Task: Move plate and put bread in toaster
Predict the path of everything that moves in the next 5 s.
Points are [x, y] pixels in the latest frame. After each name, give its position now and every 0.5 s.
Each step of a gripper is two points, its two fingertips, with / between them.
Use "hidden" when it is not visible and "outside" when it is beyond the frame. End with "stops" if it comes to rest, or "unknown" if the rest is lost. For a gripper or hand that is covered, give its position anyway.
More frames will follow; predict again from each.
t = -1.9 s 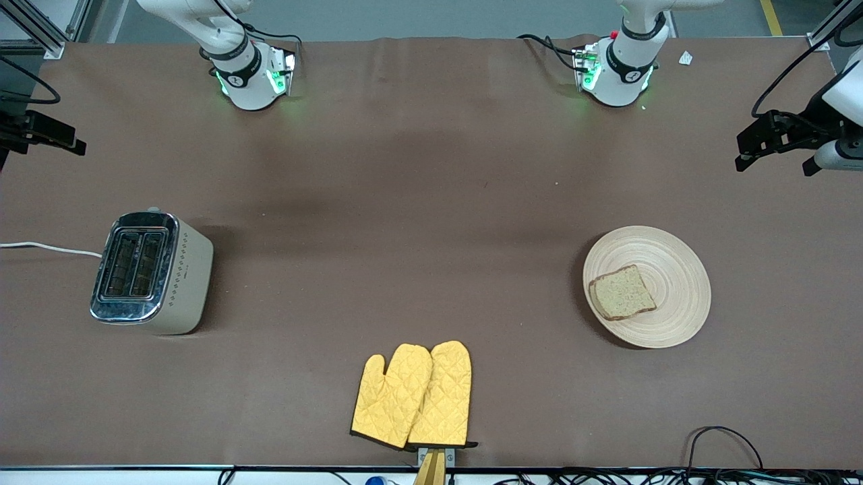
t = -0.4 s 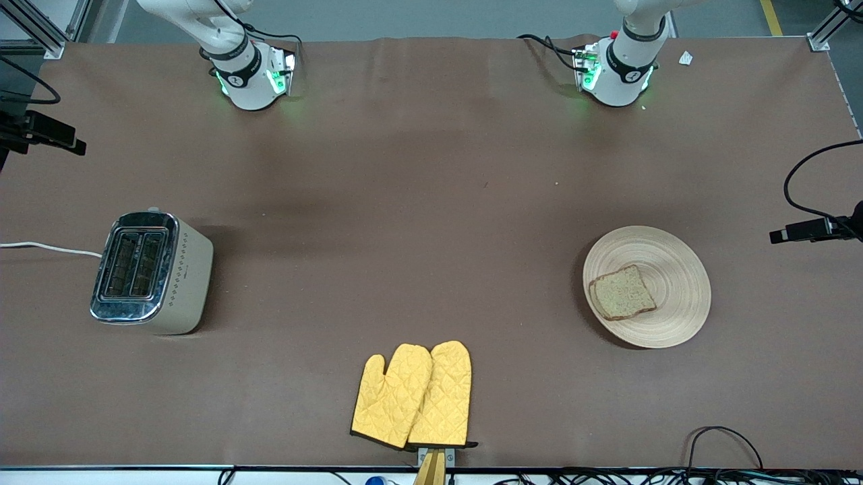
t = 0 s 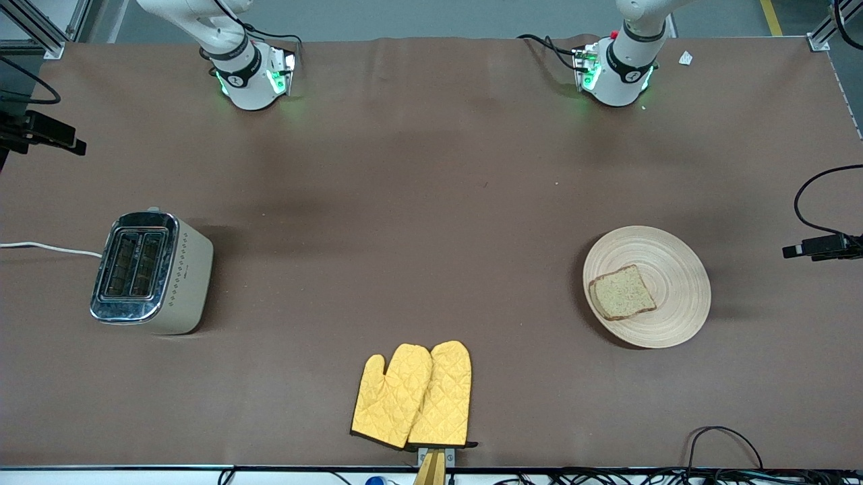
round wooden plate: [647, 287] [647, 287] [647, 287] [647, 287] [647, 287] [647, 287] [647, 287] [647, 286] [632, 280] [596, 268] [547, 259]
slice of bread: [622, 292] [622, 292] [622, 292] [622, 292] [622, 292] [622, 292] [622, 292] [620, 292] [605, 285] [567, 270] [518, 261]
robot's left gripper: [785, 254]/[811, 257] [748, 267]/[759, 271] [726, 274]/[731, 277] [722, 277]/[726, 280] [713, 277]/[717, 280] [702, 280]/[705, 282] [699, 281]/[700, 282] [699, 281]/[699, 281] [688, 277]/[688, 277] [659, 270]/[659, 271] [600, 261]/[600, 262]
robot's right gripper: [30, 149]/[83, 150] [30, 149]/[83, 150] [30, 149]/[83, 150] [30, 149]/[83, 150] [30, 149]/[83, 150] [30, 149]/[83, 150] [31, 149]/[84, 150] [32, 149]/[85, 150] [64, 179]/[109, 178] [174, 235]/[212, 231] [223, 254]/[255, 254]

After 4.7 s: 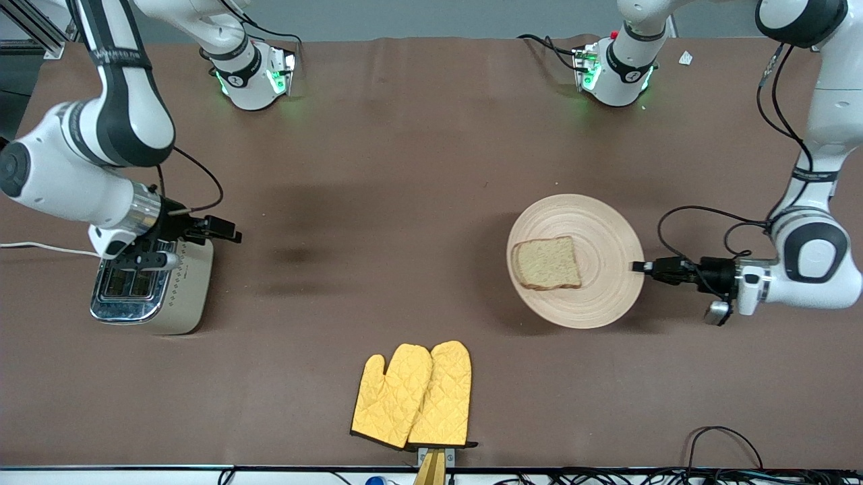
round wooden plate: [576, 261] [523, 258] [469, 254] [427, 251] stops
slice of bread: [546, 263] [494, 260] [442, 257] [401, 254] stops
robot's left gripper: [636, 266]/[636, 267] [569, 253]/[570, 254] [505, 255]/[506, 256] [479, 252]/[480, 252] [480, 253]/[485, 256] [520, 293]/[531, 296] [602, 312]/[622, 319] [667, 297]/[697, 302] [694, 270]/[729, 265] [720, 234]/[765, 228] [748, 200]/[807, 194]
robot's right gripper: [204, 241]/[238, 239] [251, 260]/[283, 260] [293, 261]/[325, 262] [301, 258]/[332, 260] [319, 251]/[346, 253] [349, 240]/[370, 241] [359, 245]/[375, 246] [368, 246]/[382, 247] [372, 246]/[385, 247] [377, 248]/[382, 248] [381, 248]/[382, 248]

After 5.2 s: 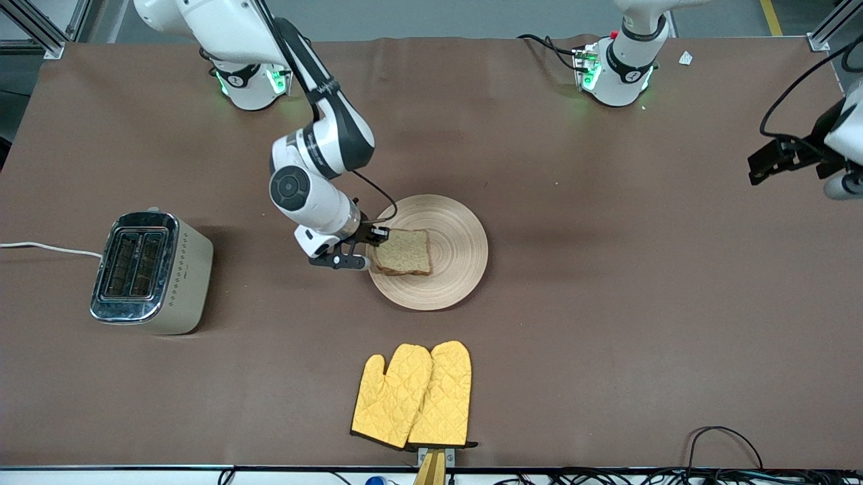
robot's left gripper: [755, 180]/[817, 174] [761, 162]/[820, 156] [754, 162]/[812, 157] [757, 163]/[815, 157] [757, 163]/[815, 157] [754, 161]/[812, 157] stops
robot's right gripper: [375, 242]/[376, 242] [285, 208]/[286, 208] [193, 209]/[194, 209] [130, 227]/[131, 227] [114, 232]/[115, 232] [110, 235]/[112, 236] [103, 241]/[104, 242] [98, 238]/[99, 238] [94, 235]/[96, 236] [92, 237]/[94, 237] [97, 247]/[99, 247]

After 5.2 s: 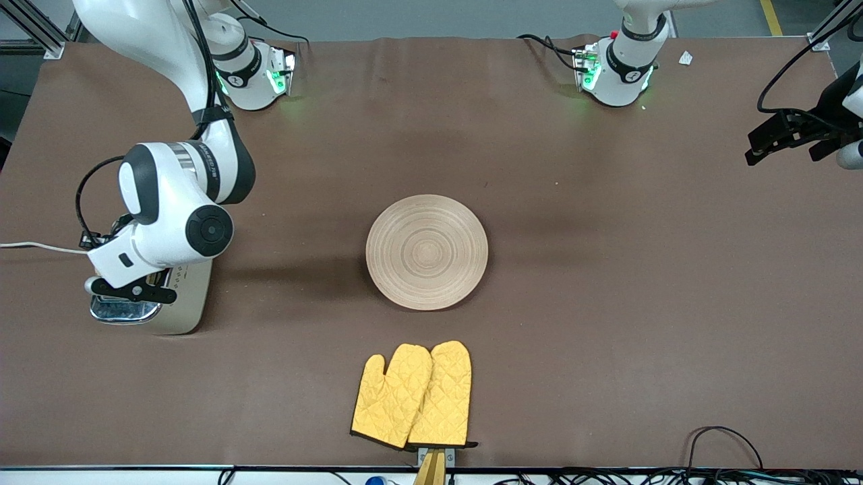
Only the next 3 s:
robot's right gripper: [101, 252]/[103, 252] [106, 249]/[111, 250] [103, 244]/[139, 252] [98, 210]/[155, 226] [49, 169]/[103, 184] [48, 158]/[94, 167] [33, 156]/[82, 164]

